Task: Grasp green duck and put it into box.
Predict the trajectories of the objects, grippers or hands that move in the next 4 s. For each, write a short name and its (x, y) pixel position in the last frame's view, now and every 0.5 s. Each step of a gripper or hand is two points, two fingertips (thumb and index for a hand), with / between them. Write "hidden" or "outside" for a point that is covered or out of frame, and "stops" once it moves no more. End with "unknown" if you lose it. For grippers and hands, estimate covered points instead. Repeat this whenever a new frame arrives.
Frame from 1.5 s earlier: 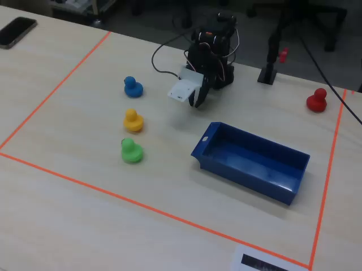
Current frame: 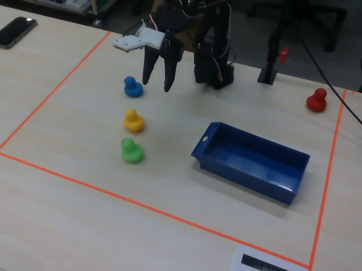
green duck: (132, 151) (132, 151) (132, 151) (132, 151) (133, 150) (152, 139) (217, 118) (231, 146) (231, 157)
human hand: outside outside outside outside outside outside outside (266, 22)/(273, 27) (250, 20)/(257, 25)
gripper: (144, 86)/(161, 94) (101, 106)/(111, 118) (94, 126)/(102, 139) (112, 145)/(121, 158) (128, 151)/(138, 164) (134, 144)/(135, 147) (229, 113)/(232, 113) (245, 138)/(249, 139) (222, 134)/(244, 141)

